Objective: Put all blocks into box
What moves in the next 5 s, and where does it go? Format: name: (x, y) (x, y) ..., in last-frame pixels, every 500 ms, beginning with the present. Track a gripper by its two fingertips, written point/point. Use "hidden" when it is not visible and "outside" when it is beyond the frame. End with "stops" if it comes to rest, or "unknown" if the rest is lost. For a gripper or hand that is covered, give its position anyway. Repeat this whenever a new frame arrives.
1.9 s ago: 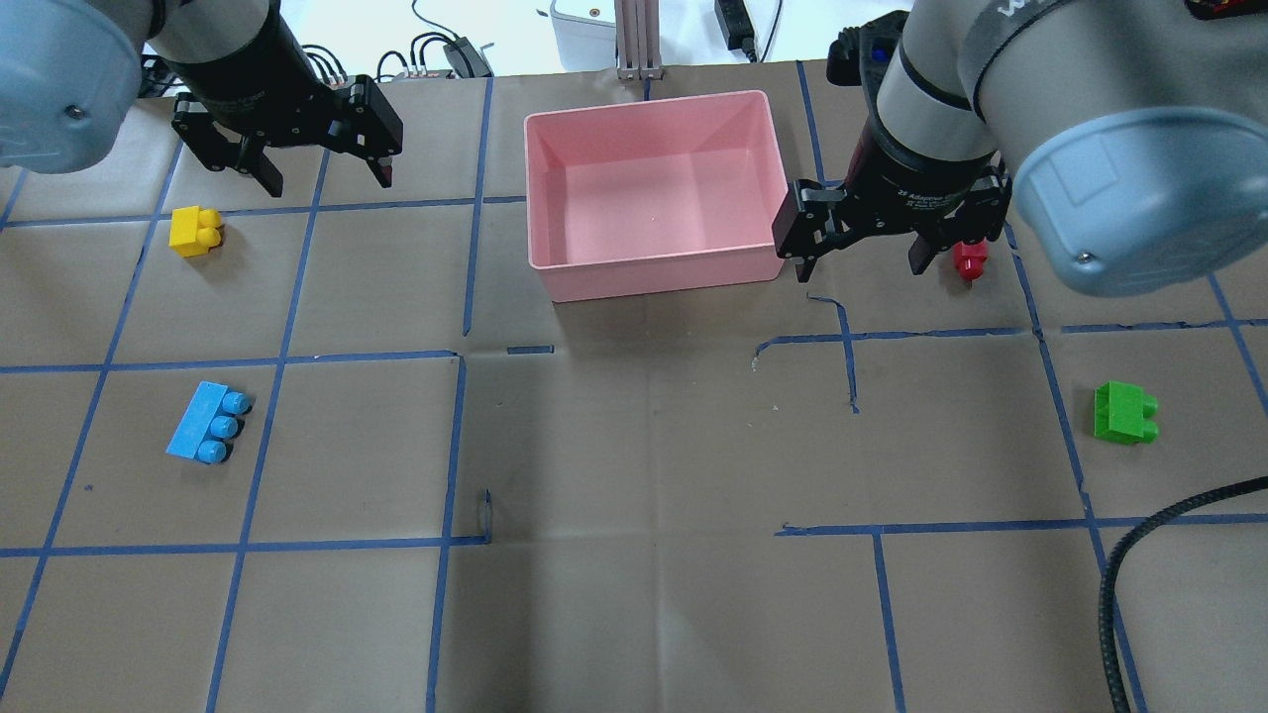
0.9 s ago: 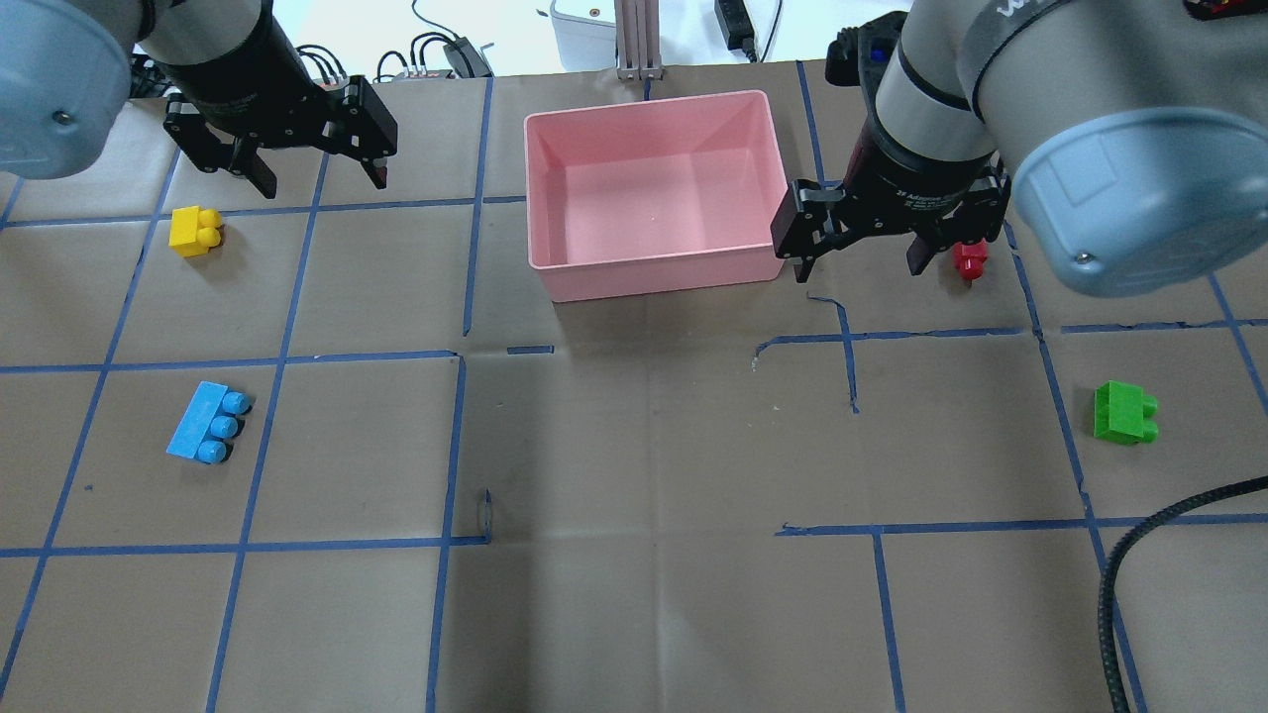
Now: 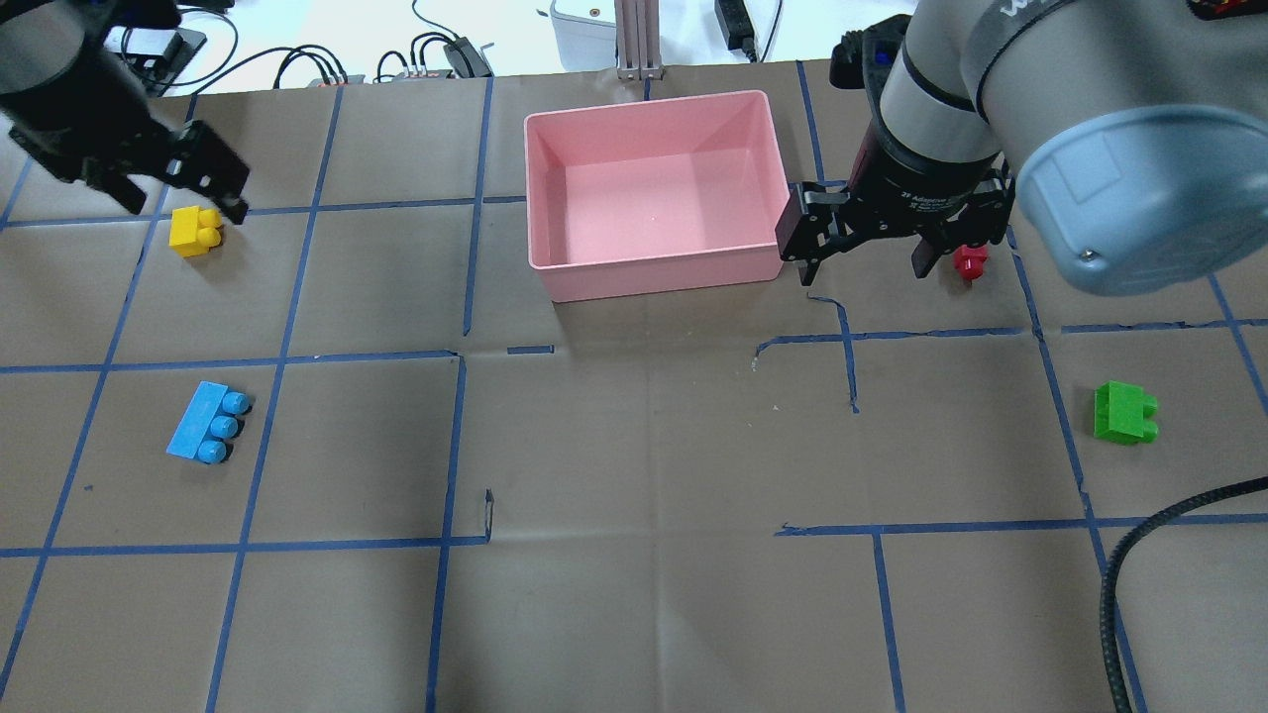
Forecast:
green block: (1125, 414) (1125, 414) (1125, 414) (1125, 414) (1125, 414) (1125, 414) (1125, 414) (1125, 414) (1128, 417) (1141, 423) (1198, 404)
robot's left gripper: (109, 239)/(198, 251) (25, 331)/(98, 353) (53, 318)/(120, 338) (109, 323)/(171, 343) (164, 353)/(221, 373) (190, 370)/(245, 389) (202, 390)/(255, 409) (204, 399)/(257, 419) (202, 406)/(254, 425) (199, 412)/(247, 429) (208, 415)/(242, 427)
robot's right gripper: (817, 274)/(920, 268) (946, 246)/(1046, 229) (1121, 223)/(1228, 209) (1175, 288)/outside (1142, 375)/(1232, 391) (1117, 390)/(1200, 404) (1107, 399)/(1187, 413) (1094, 408)/(1172, 422) (1097, 413)/(1163, 425) (1109, 423)/(1160, 432) (1166, 408)/(1224, 412)

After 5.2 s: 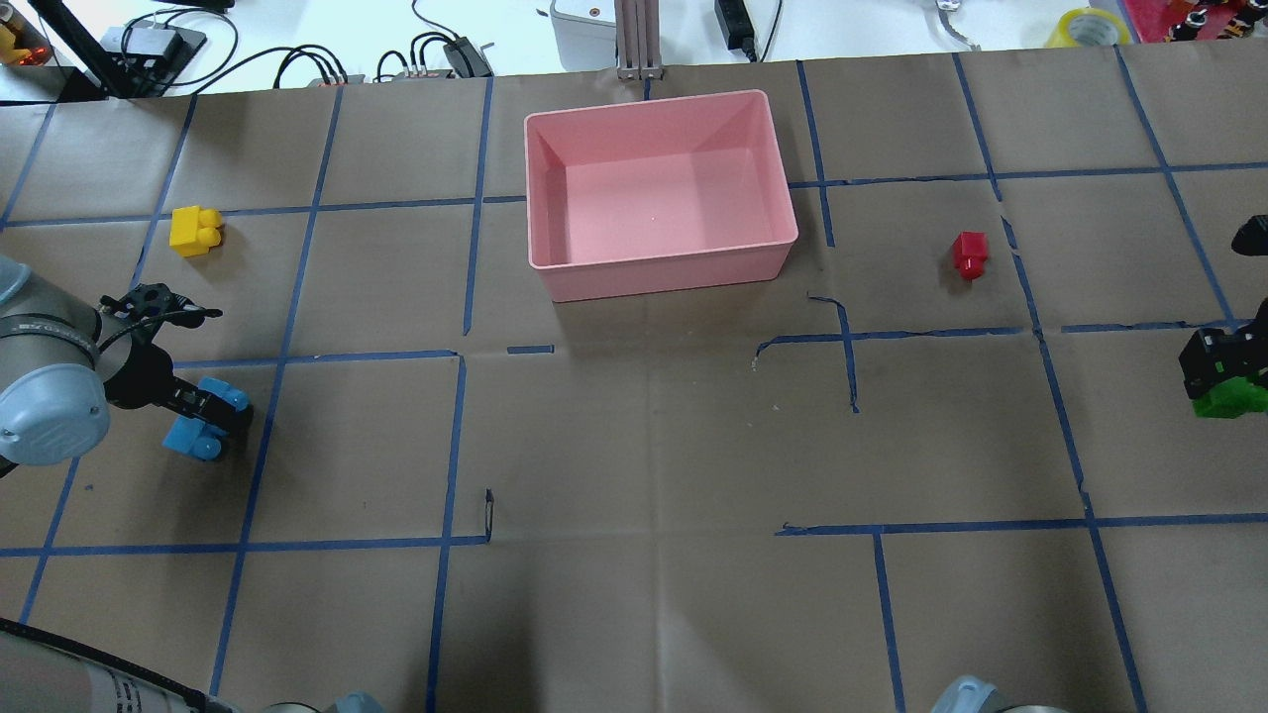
blue block: (204, 420) (146, 360) (81, 259) (131, 167) (262, 109) (387, 87) (485, 101) (563, 130) (590, 198) (573, 188) (573, 188)
green block: (1228, 390) (1103, 260) (888, 152) (732, 124) (668, 171) (643, 217) (636, 226) (636, 226) (641, 224) (660, 230) (660, 230)
robot's left gripper: (205, 412)/(240, 424) (156, 363)/(196, 374) (62, 254)/(108, 254) (115, 167)/(167, 158) (253, 102)/(304, 90) (359, 88)/(407, 74) (482, 104)/(528, 89) (554, 130)/(599, 115) (547, 127)/(614, 104) (416, 78)/(490, 56) (243, 92)/(320, 76)
robot's right gripper: (1189, 389)/(1250, 389) (1099, 261)/(1160, 251) (846, 143)/(898, 135) (686, 129)/(734, 123) (648, 129)/(704, 125) (648, 125)/(721, 119) (754, 130)/(833, 126) (920, 188)/(1006, 186) (964, 234)/(1043, 237) (941, 261)/(1011, 265) (937, 261)/(1005, 264)

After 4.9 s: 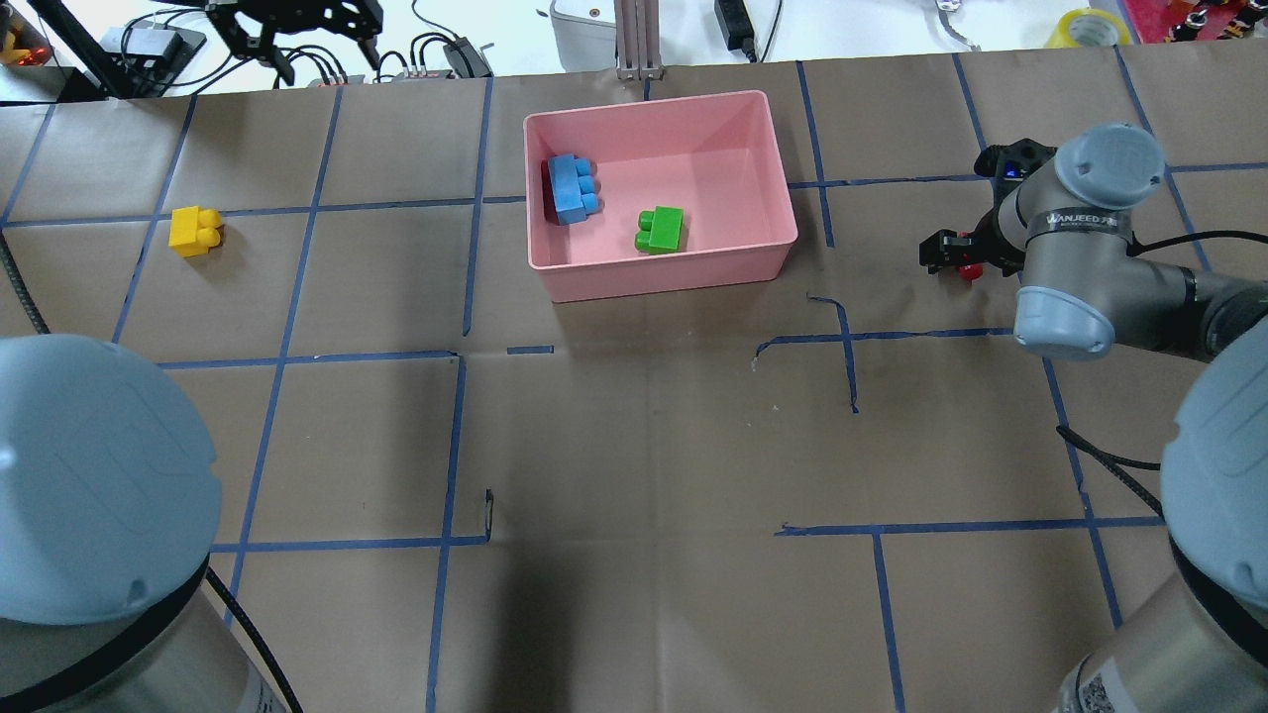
yellow block: (194, 232) (194, 232) (194, 232) (194, 232) (194, 232) (194, 231) (191, 229) (188, 227) (186, 226) (178, 211) (180, 160)
red block: (969, 255) (969, 255) (973, 257) (991, 238) (996, 210) (864, 167) (783, 173) (702, 179) (642, 222) (633, 255) (632, 255)
robot's left gripper: (293, 81)/(369, 65) (154, 116)/(232, 100) (98, 149)/(172, 136) (137, 178)/(204, 164) (160, 206)/(223, 194) (160, 218)/(220, 207) (171, 224)/(230, 212) (183, 229)/(228, 219) (197, 226)/(215, 222) (196, 213)/(203, 211) (188, 160)/(196, 158)
robot's right gripper: (936, 265)/(1004, 268) (942, 257)/(1007, 260) (952, 261)/(996, 263) (981, 243)/(1008, 243) (984, 218)/(1016, 218) (826, 166)/(858, 166) (649, 150)/(677, 153) (598, 153)/(649, 158) (594, 145)/(668, 148) (645, 123)/(724, 119) (797, 158)/(904, 145)

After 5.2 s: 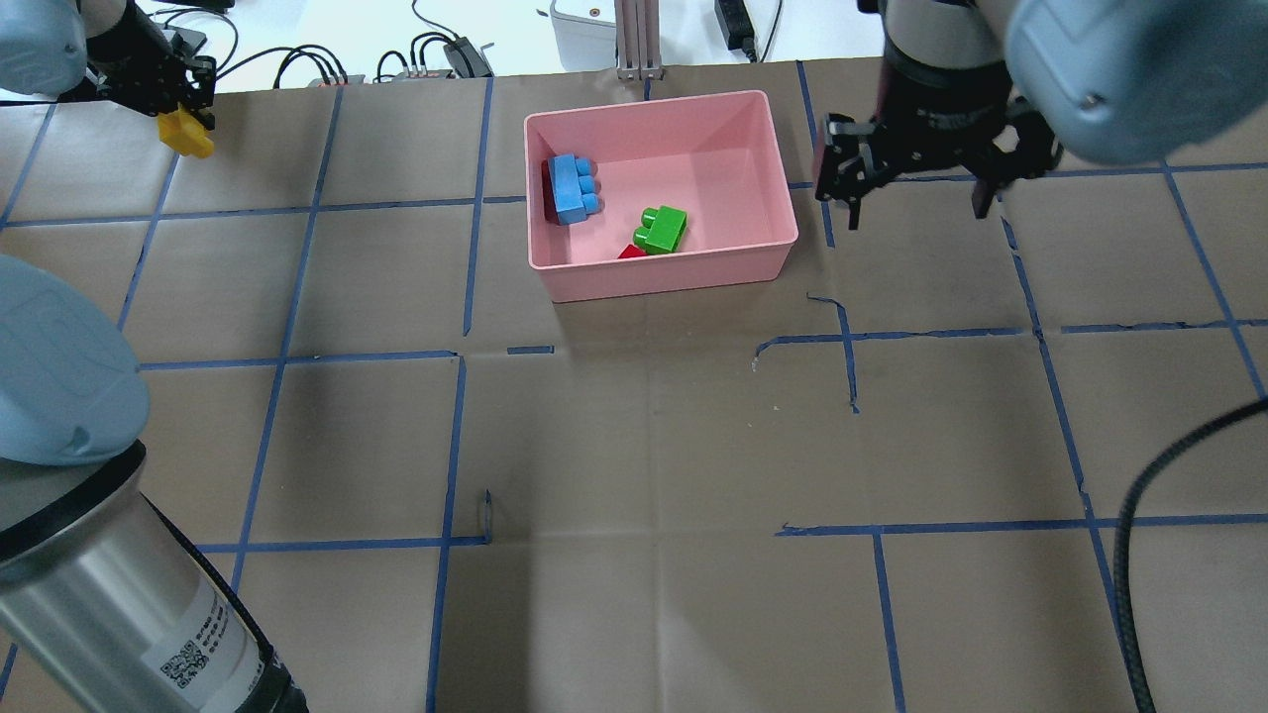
yellow block: (184, 133) (278, 117) (477, 128) (560, 164) (580, 190) (601, 216) (612, 230) stops
robot's left gripper: (205, 131)/(214, 129) (323, 95)/(332, 93) (494, 122)/(502, 119) (567, 158)/(575, 155) (582, 168)/(618, 156) (510, 124)/(581, 100) (364, 136)/(449, 122) (287, 218)/(378, 215) (288, 229)/(383, 229) stops
robot's right gripper: (852, 210)/(967, 200) (898, 250)/(1009, 246) (881, 248)/(990, 244) (865, 251)/(972, 249) (850, 258)/(956, 258) (853, 260)/(959, 259) (859, 262)/(965, 261) stops

